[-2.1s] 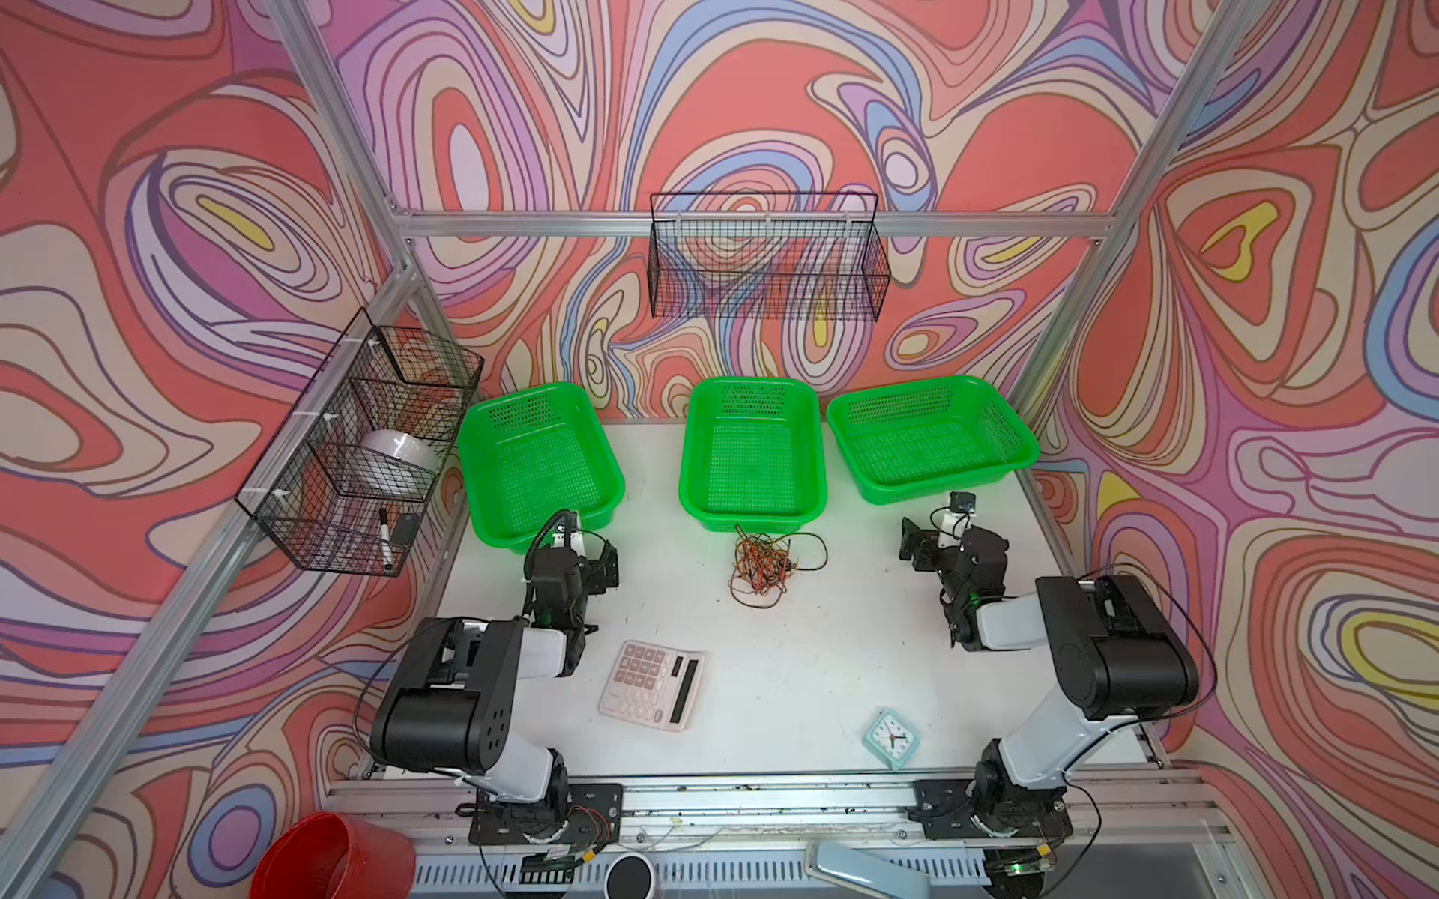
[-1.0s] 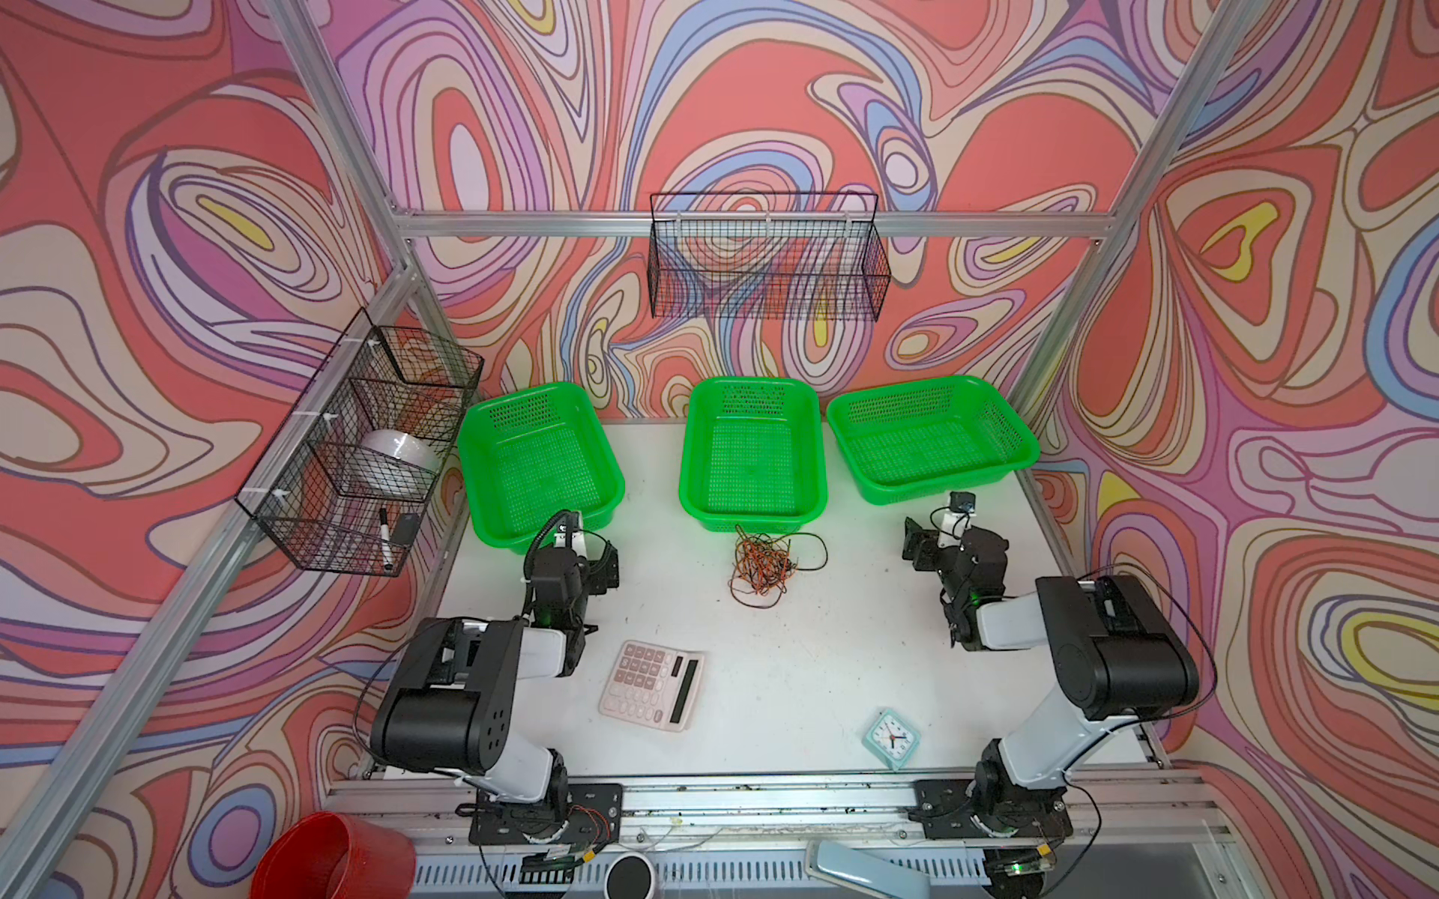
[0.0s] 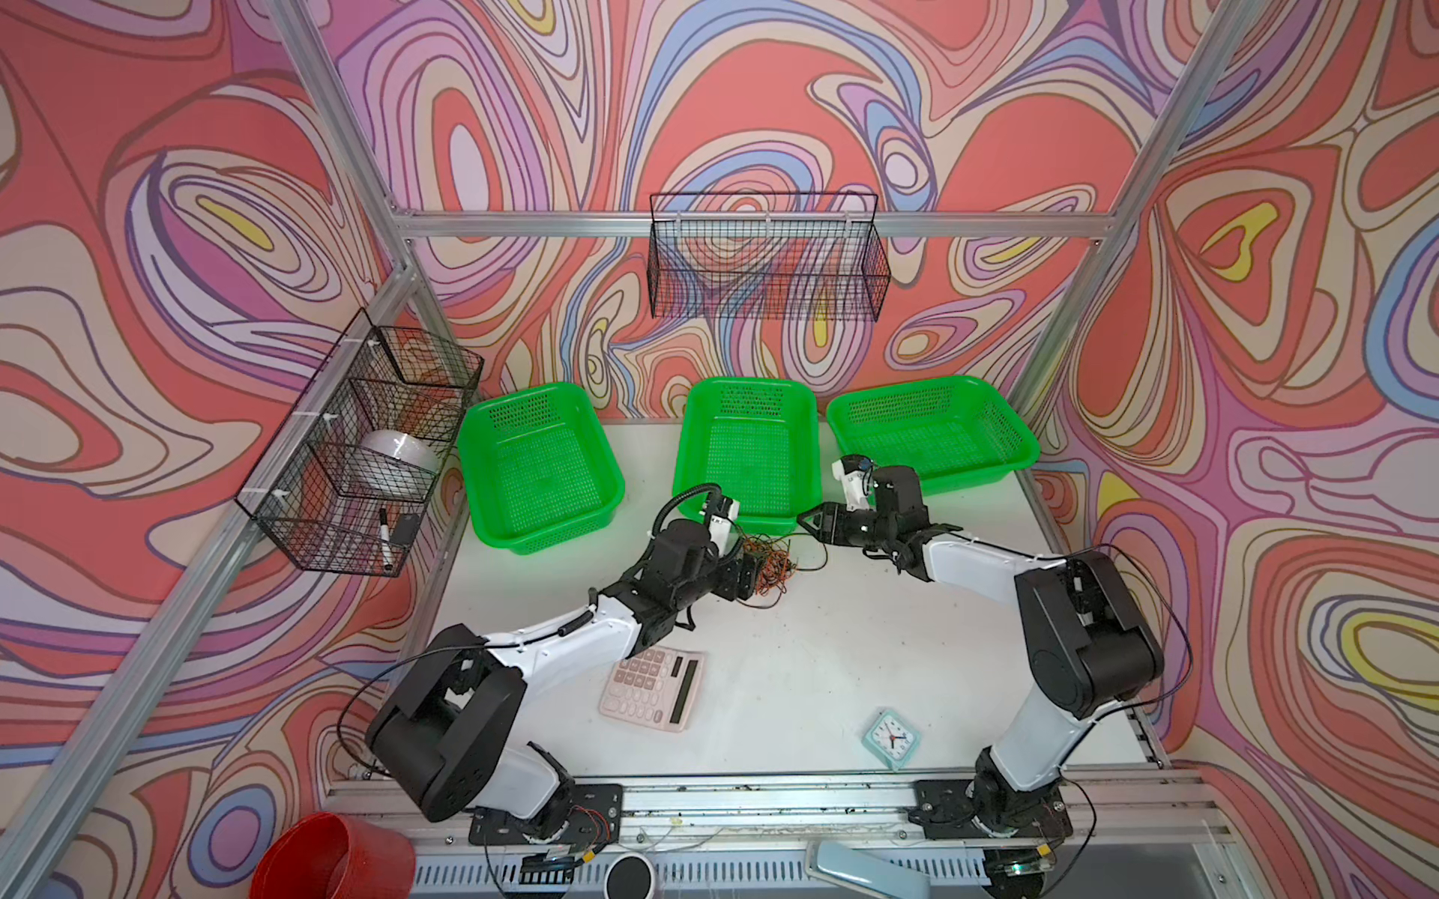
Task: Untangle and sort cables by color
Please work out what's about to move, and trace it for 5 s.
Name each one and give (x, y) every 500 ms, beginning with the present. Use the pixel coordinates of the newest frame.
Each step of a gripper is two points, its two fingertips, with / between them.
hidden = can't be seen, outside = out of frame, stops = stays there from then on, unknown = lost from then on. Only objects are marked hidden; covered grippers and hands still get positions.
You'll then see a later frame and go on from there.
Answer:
red cable: (762, 566) (764, 566) (772, 559) (781, 552) (787, 543) (789, 530) (791, 516) (786, 510) (774, 516) (779, 512) (794, 499)
orange cable: (764, 564) (767, 566) (774, 564) (781, 562) (787, 559) (790, 555) (792, 551) (787, 553) (770, 564) (781, 564) (804, 569)
black cable: (780, 560) (780, 562) (787, 559) (793, 555) (799, 553) (801, 551) (804, 549) (799, 552) (783, 562) (793, 563) (815, 566)
robot's left gripper: (723, 541)/(764, 556) (726, 539)/(766, 550) (731, 536)/(769, 554) (748, 534)/(782, 562) (781, 532)/(811, 568) (800, 524)/(815, 539) (799, 534)/(810, 545) (783, 551)/(807, 579) (750, 538)/(782, 566) (773, 513)/(796, 527) (785, 530)/(793, 535)
robot's right gripper: (797, 519)/(812, 521) (777, 544)/(787, 545) (780, 536)/(780, 536) (781, 522)/(782, 522) (776, 480)/(776, 480) (772, 450)/(772, 450) (779, 385)/(779, 385) (780, 378)/(780, 378) (771, 394)/(771, 394) (769, 396)/(770, 396) (774, 325)/(774, 325)

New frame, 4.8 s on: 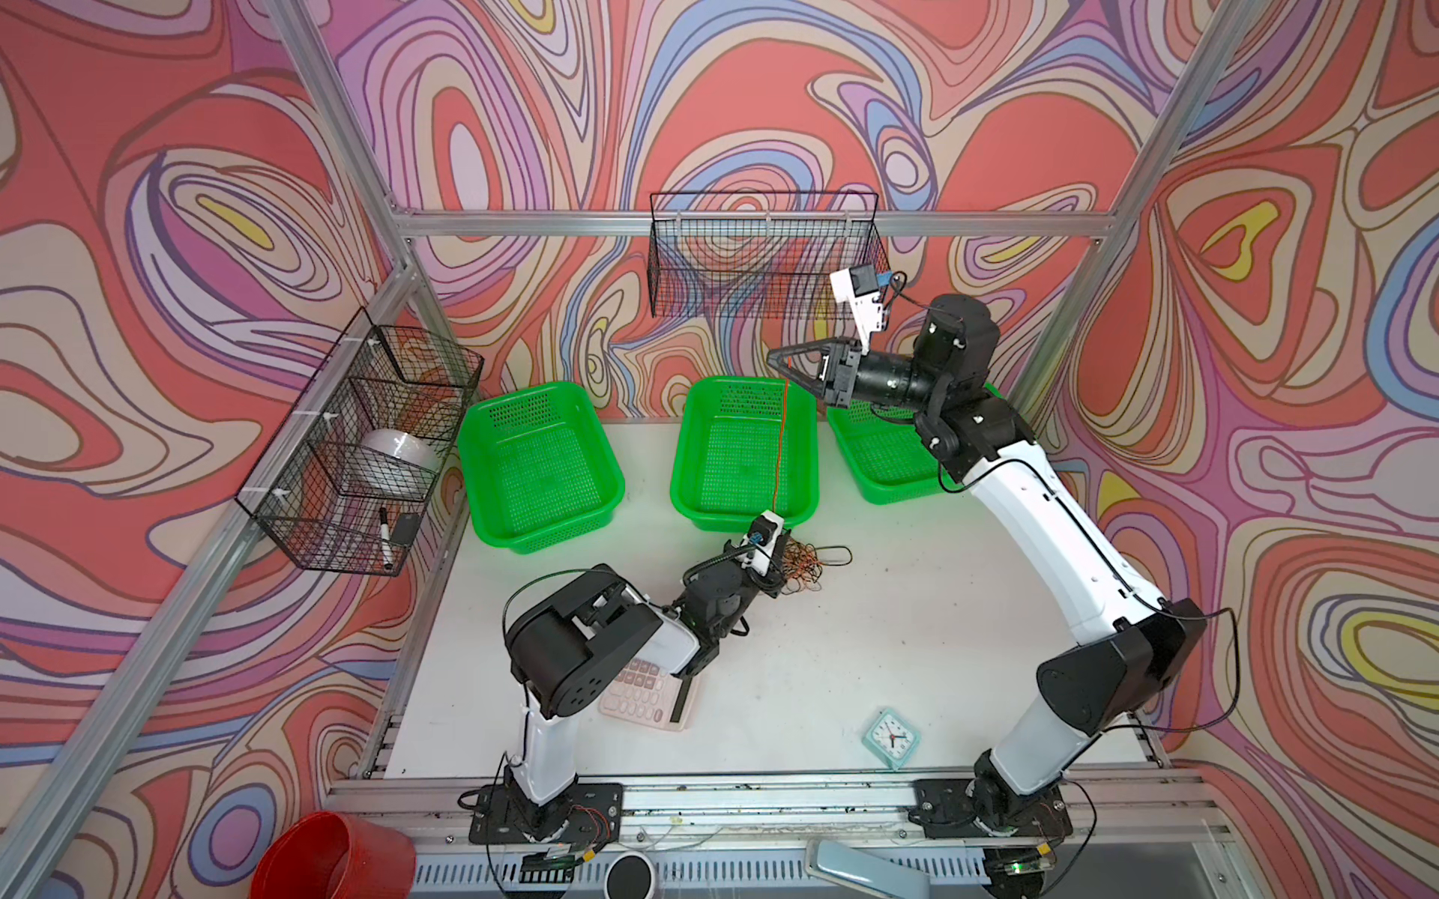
red cable: (787, 506) (804, 489) (820, 471) (816, 482) (836, 496) (832, 524) (814, 549) (787, 552) (788, 545) (781, 540) (776, 529)
orange cable: (798, 564) (813, 577) (814, 583) (810, 584) (804, 584) (785, 590) (788, 585) (774, 585) (778, 578) (776, 575) (768, 561)
black cable: (809, 562) (823, 571) (822, 575) (817, 575) (811, 575) (791, 579) (790, 573) (775, 572) (773, 569) (771, 567) (761, 556)
robot's left gripper: (780, 527)/(790, 534) (792, 540)/(799, 546) (792, 556)/(803, 566) (786, 537)/(813, 561) (811, 528)/(811, 528) (831, 504)/(831, 504) (824, 497)/(824, 497) (818, 491)/(818, 492) (814, 485)/(815, 485) (813, 474)/(813, 474) (828, 441)/(829, 441)
robot's right gripper: (769, 356)/(769, 356) (791, 279)/(791, 279) (839, 237)/(839, 237) (833, 249)/(833, 249) (840, 274)/(840, 274) (848, 355)/(848, 355) (856, 416)/(862, 417) (872, 439)/(902, 445) (816, 532)/(831, 521) (769, 539)/(783, 523) (762, 530)/(766, 525)

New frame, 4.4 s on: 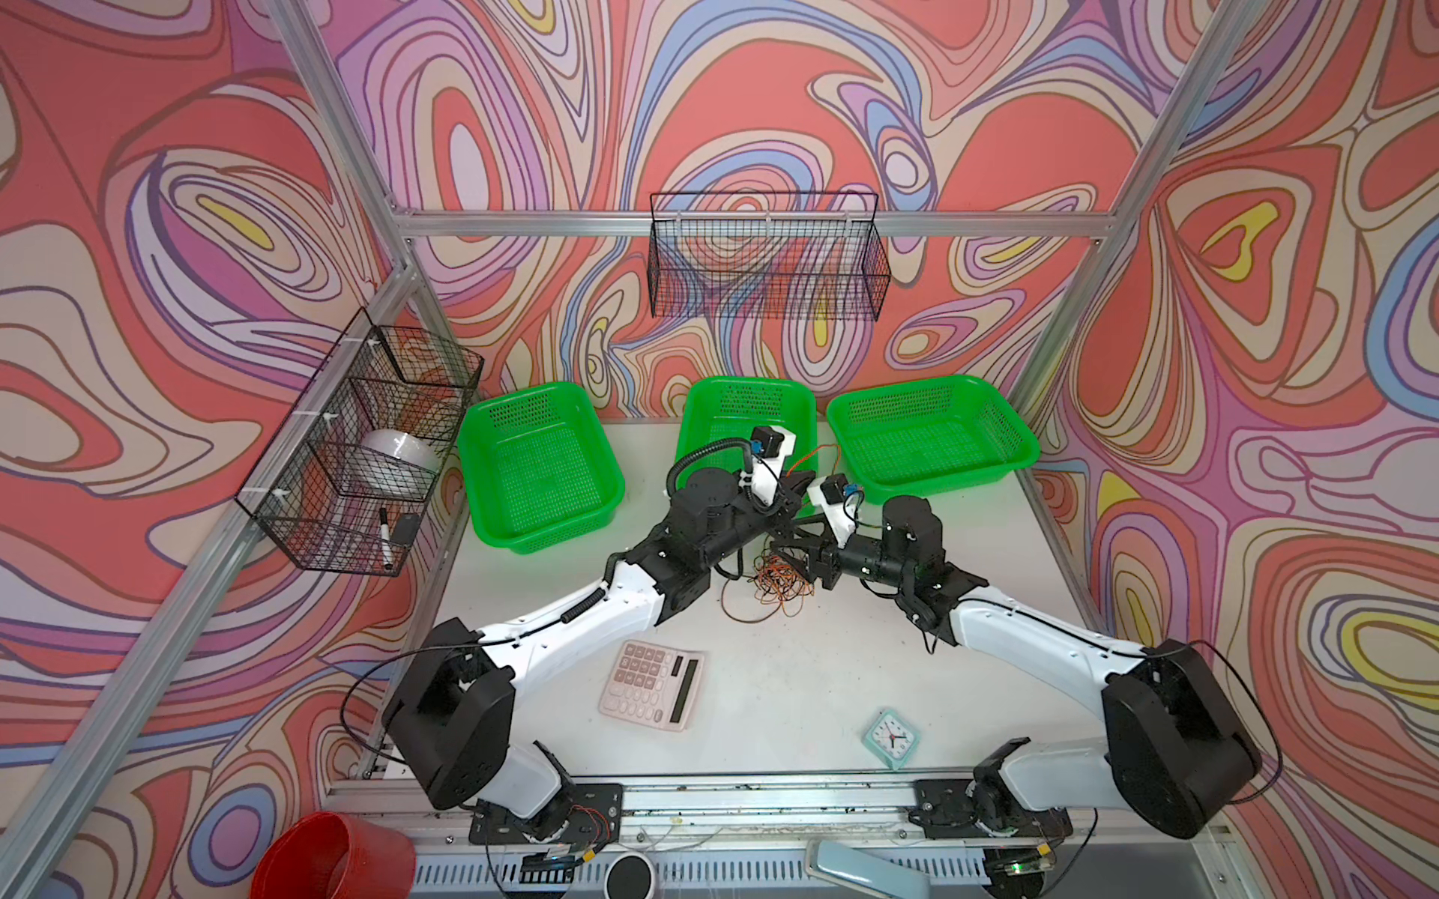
red cable: (782, 542) (777, 531) (771, 521) (767, 515) (767, 528) (767, 541) stops
orange cable: (778, 578) (770, 564) (762, 550) (756, 543) (757, 558) (757, 574) (756, 587) (757, 587) (765, 587) (770, 575) (774, 561)
black cable: (773, 569) (763, 558) (753, 548) (745, 542) (749, 555) (754, 568) (755, 576) (757, 576) (765, 577) (770, 569) (774, 557)
robot's left gripper: (814, 476)/(815, 476) (815, 450)/(816, 451) (838, 419)/(839, 420) (838, 403)/(839, 404) (847, 408)/(848, 408) (853, 389)/(854, 390) (859, 354)/(859, 354) (864, 321)/(864, 322) (841, 319)/(842, 320) (831, 323)/(832, 324) (777, 348)/(778, 348)
robot's right gripper: (771, 544)/(786, 526) (764, 519)/(769, 514) (761, 540)/(764, 538) (768, 545)/(783, 531) (763, 526)/(775, 513) (754, 534)/(758, 530) (752, 553)/(756, 549) (751, 560)/(757, 556) (759, 565)/(776, 555) (757, 527)/(773, 516) (770, 506)/(770, 506)

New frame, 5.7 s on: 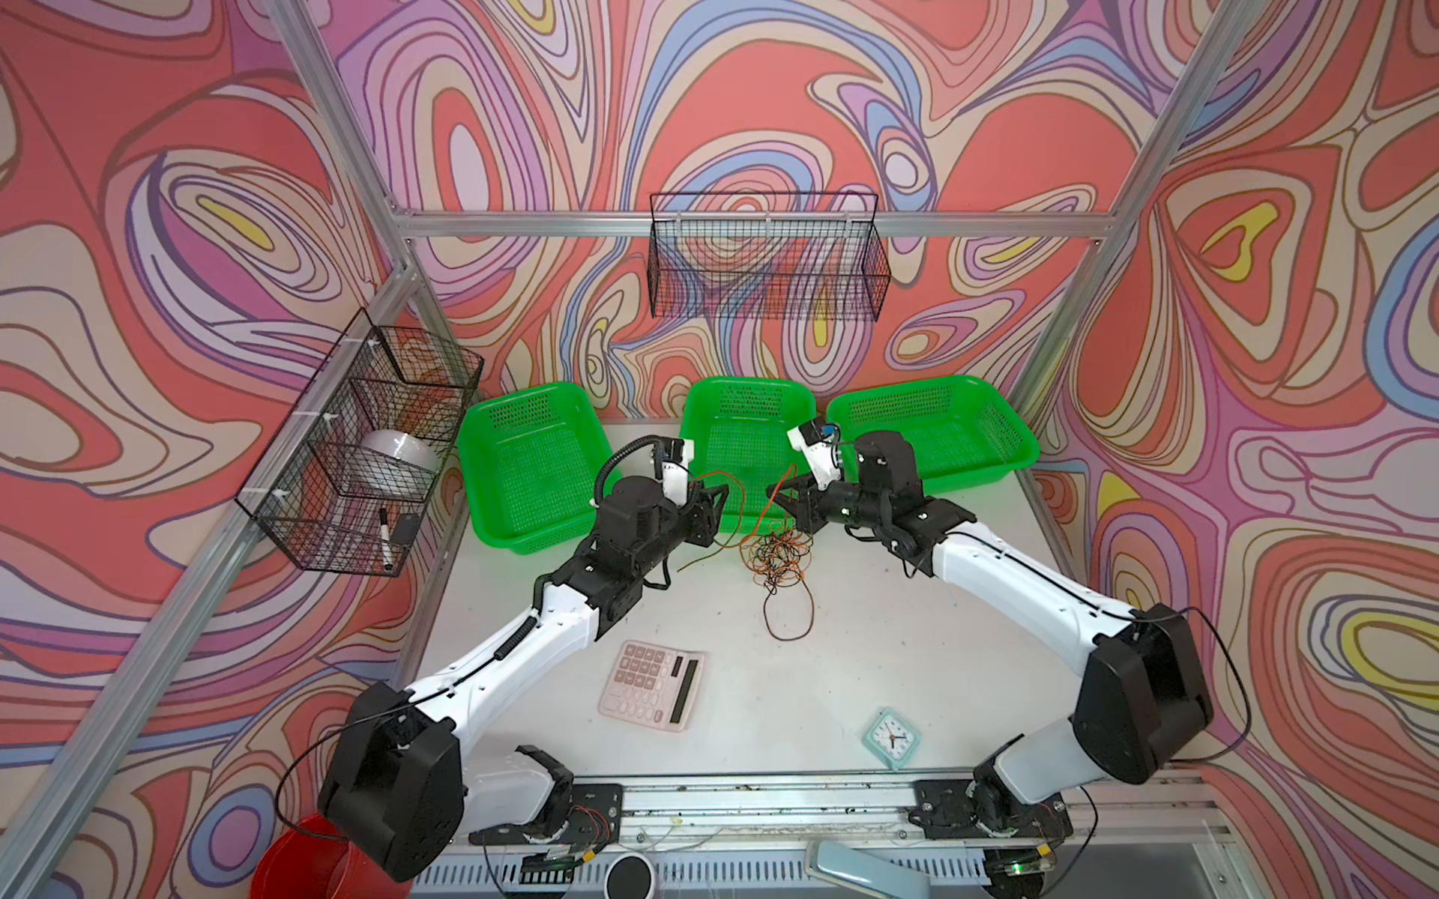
red cable: (773, 551) (776, 562) (773, 545) (772, 539) (771, 532) (780, 520) (799, 499) (783, 462) (785, 470) (791, 480) (793, 481)
orange cable: (776, 555) (776, 569) (789, 552) (789, 547) (787, 543) (792, 543) (815, 528) (783, 497) (782, 499) (789, 507) (789, 510)
black cable: (776, 555) (771, 571) (785, 555) (785, 553) (781, 553) (789, 555) (809, 535) (791, 514) (785, 523) (789, 532) (787, 537)
robot's left gripper: (705, 484)/(727, 489) (686, 521)/(723, 534) (712, 524)/(756, 557) (775, 523)/(806, 548) (793, 506)/(804, 513) (801, 506)/(802, 507) (803, 523)/(807, 527) (785, 573)/(796, 583) (772, 557)/(789, 575) (771, 522)/(797, 556) (770, 508)/(794, 540)
robot's right gripper: (767, 491)/(767, 491) (770, 504)/(770, 504) (781, 494)/(781, 494) (780, 484)/(780, 484) (772, 480)/(772, 480) (774, 452)/(774, 452) (776, 426)/(776, 426) (782, 367)/(782, 367) (779, 388)/(779, 388) (776, 404)/(777, 404) (775, 416)/(776, 416)

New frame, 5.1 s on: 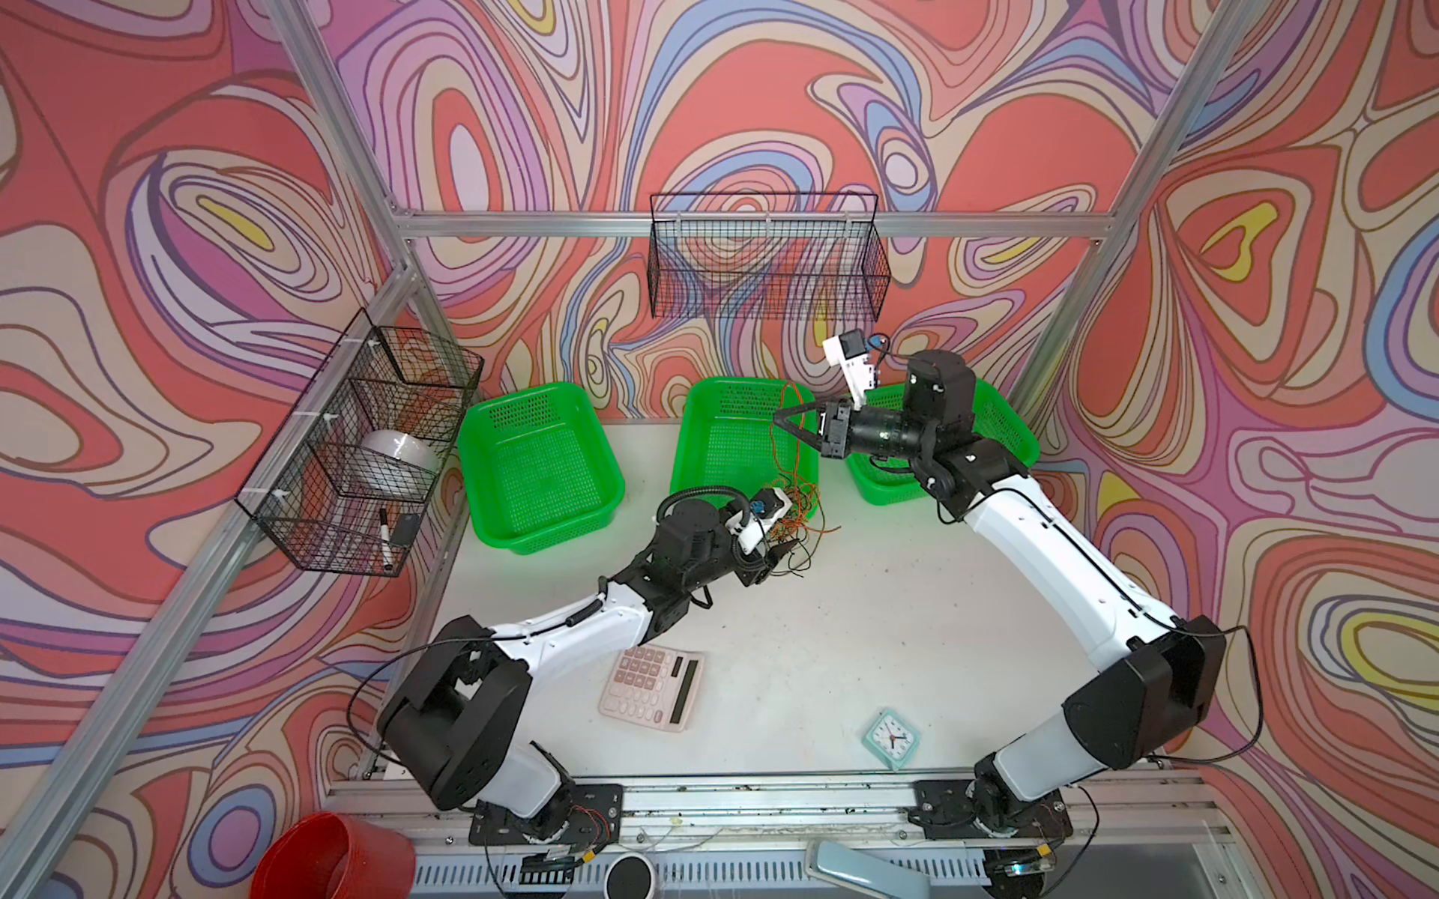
red cable: (794, 481) (796, 481) (805, 472) (839, 458) (938, 405) (931, 397) (876, 375) (848, 381) (816, 399) (781, 421) (757, 446)
orange cable: (789, 510) (789, 515) (794, 526) (789, 546) (771, 589) stops
black cable: (787, 537) (787, 539) (789, 544) (785, 560) (785, 582) (782, 586) stops
robot's left gripper: (772, 509)/(796, 540) (786, 516)/(794, 525) (783, 543)/(784, 544) (775, 562)/(776, 563) (756, 599)/(757, 600) (752, 587)/(768, 604) (737, 542)/(777, 581) (719, 531)/(763, 566) (711, 532)/(755, 563) (706, 532)/(751, 560) (699, 540)/(742, 565)
robot's right gripper: (776, 416)/(776, 416) (774, 412)/(774, 412) (812, 378)/(812, 378) (880, 340)/(880, 340) (977, 281)/(977, 281) (951, 287)/(952, 287) (904, 240)/(904, 239) (841, 254)/(841, 254) (826, 233)/(826, 233) (800, 264)/(800, 264) (766, 355)/(766, 355)

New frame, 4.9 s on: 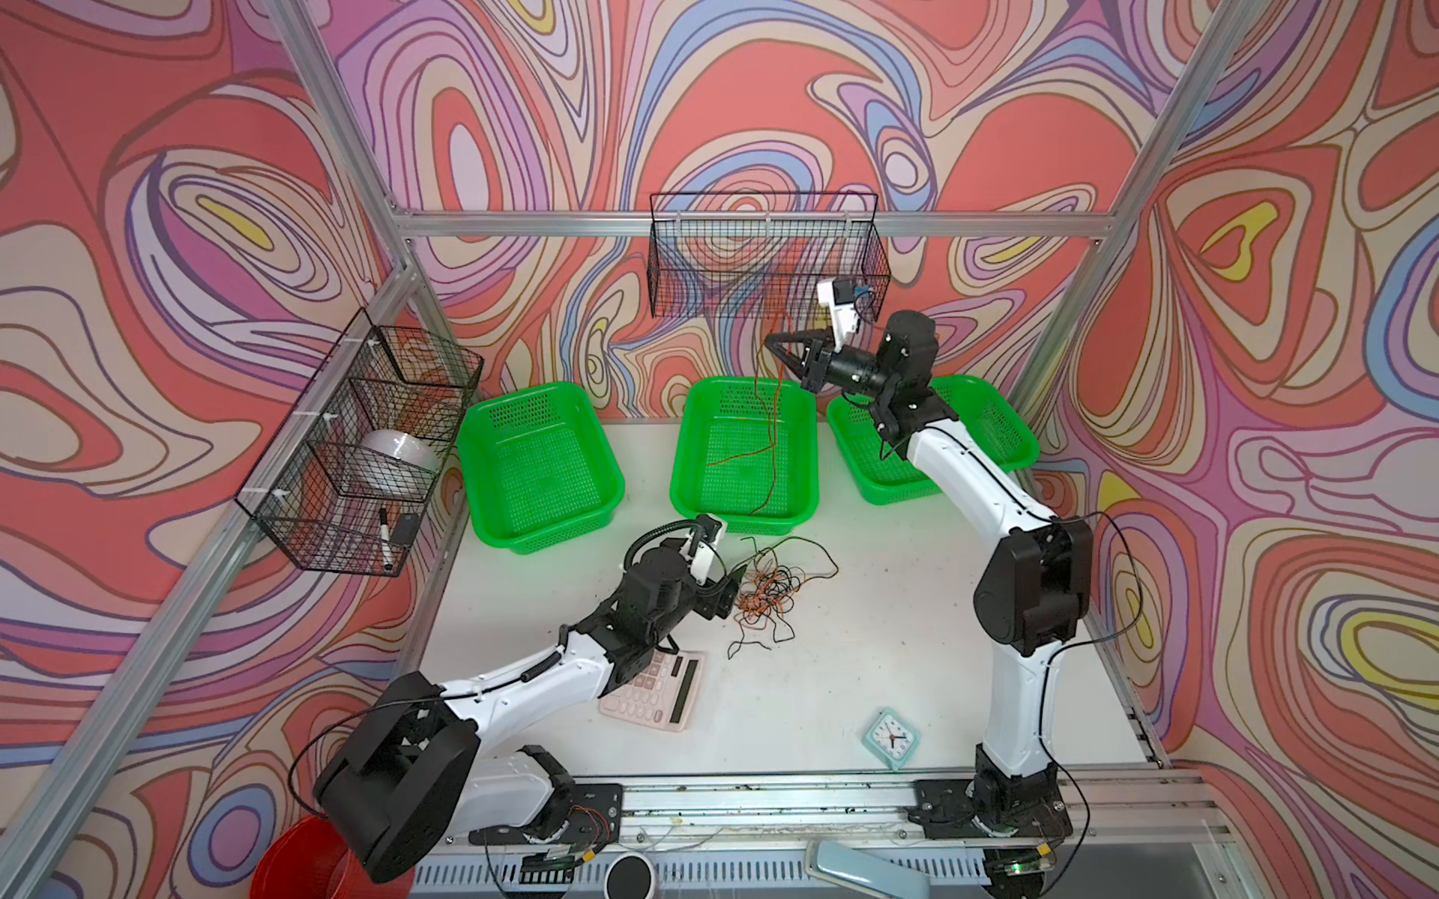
red cable: (758, 441) (753, 463) stops
orange cable: (767, 596) (767, 596) (767, 596) (767, 596) (767, 596) (767, 596) (768, 594) (779, 589) (816, 555) (823, 530) (810, 500)
black cable: (778, 596) (778, 596) (778, 596) (778, 596) (778, 596) (778, 596) (778, 596) (778, 596) (807, 581) (816, 565) (811, 550)
robot's left gripper: (700, 541)/(743, 566) (696, 541)/(739, 565) (717, 558)/(751, 584) (739, 561)/(770, 591) (743, 555)/(770, 580) (743, 550)/(770, 576) (738, 547)/(767, 574) (744, 548)/(780, 588) (801, 517)/(831, 563) (824, 526)/(844, 551) (835, 525)/(843, 534)
robot's right gripper: (768, 339)/(768, 339) (755, 442)/(755, 442) (754, 454)/(772, 452) (778, 422)/(809, 417) (806, 529)/(834, 534) (810, 551)/(837, 566) (808, 557)/(830, 581) (821, 568)/(821, 568) (821, 496)/(821, 496) (819, 461)/(819, 461) (811, 431)/(811, 431)

